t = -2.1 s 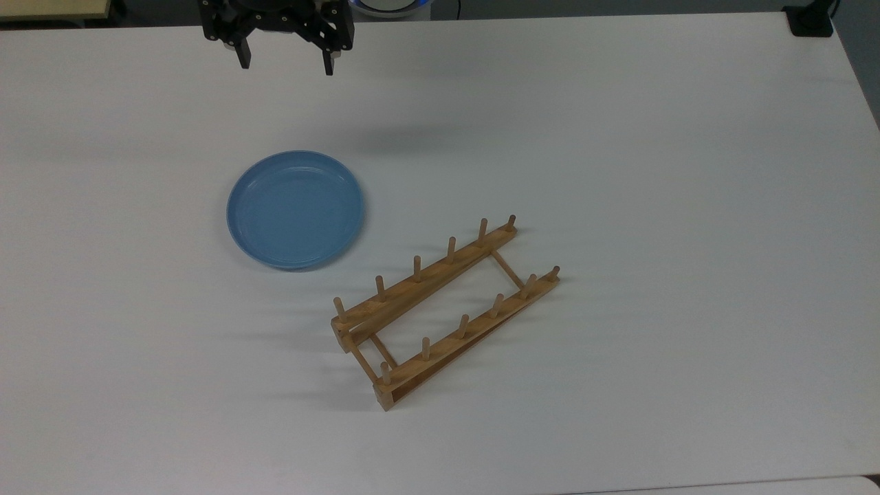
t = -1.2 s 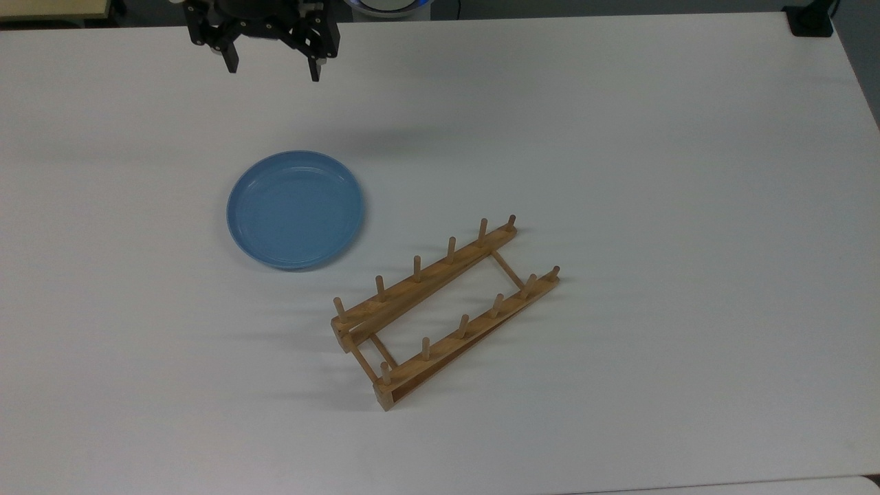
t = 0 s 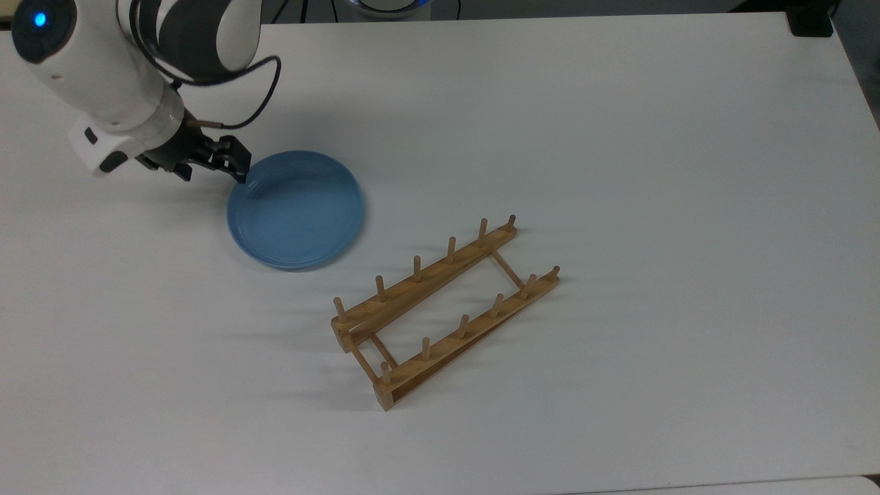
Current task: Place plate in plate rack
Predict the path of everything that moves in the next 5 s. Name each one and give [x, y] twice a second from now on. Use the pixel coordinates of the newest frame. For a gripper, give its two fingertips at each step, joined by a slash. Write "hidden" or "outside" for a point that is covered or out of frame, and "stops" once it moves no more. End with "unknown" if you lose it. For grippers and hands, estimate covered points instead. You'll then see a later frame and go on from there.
blue plate: [296, 210] [296, 210] [296, 210] [302, 211] [303, 217] [280, 186] [262, 195] [262, 227] [301, 245] [332, 256] [335, 273]
gripper: [193, 175]/[244, 177] [196, 191]/[236, 193] [206, 207]/[235, 209] [236, 215]/[248, 216] [241, 217]/[243, 217] [206, 182]/[209, 182] [162, 168]/[166, 168] [141, 180]/[146, 181] [213, 183]/[218, 185] [272, 215]/[276, 217] [287, 234]/[290, 235]

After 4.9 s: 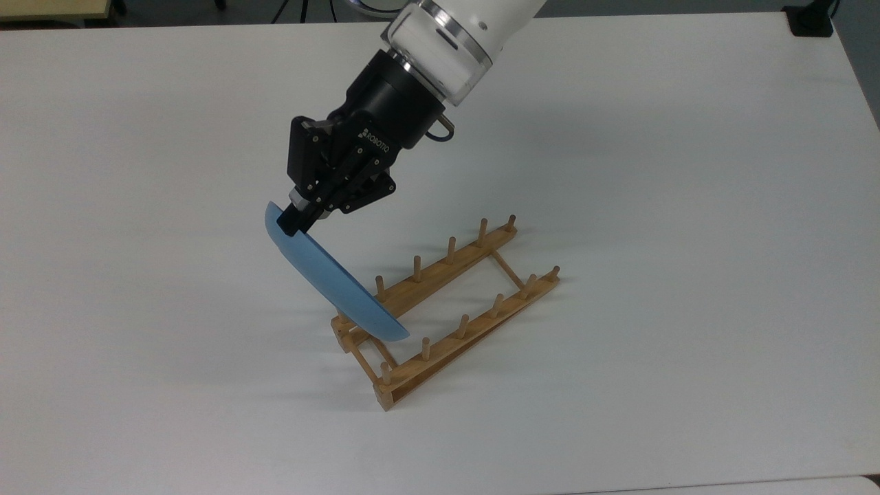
blue plate: [335, 272] [339, 282] [369, 311] stops
gripper: [286, 231]/[289, 233] [286, 247]/[295, 251] [338, 270]/[356, 279] [364, 239]/[414, 273] [413, 171]/[499, 211] [413, 171]/[499, 211] [416, 169]/[504, 208] [414, 166]/[501, 202] [414, 166]/[501, 202] [414, 166]/[501, 202] [357, 133]/[440, 162]

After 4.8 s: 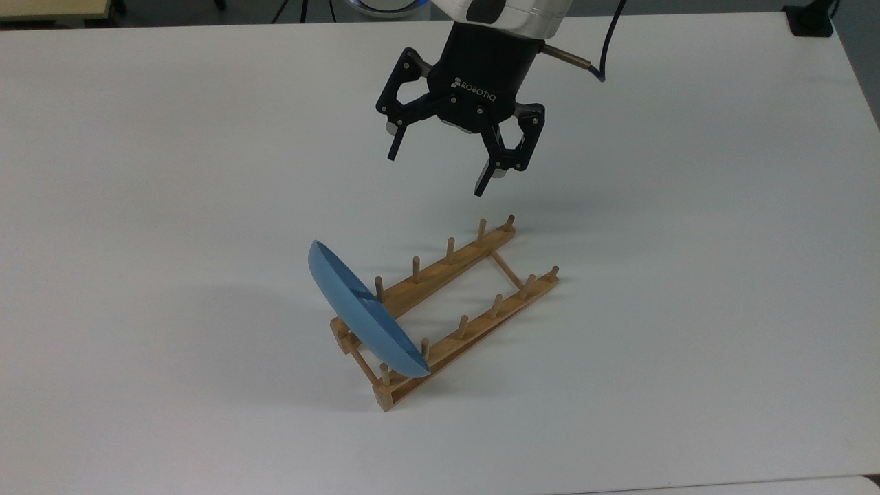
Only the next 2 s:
gripper: [395, 157]/[476, 190] [301, 76]/[393, 103] [300, 89]/[389, 111] [286, 89]/[368, 89] [291, 98]/[366, 99]

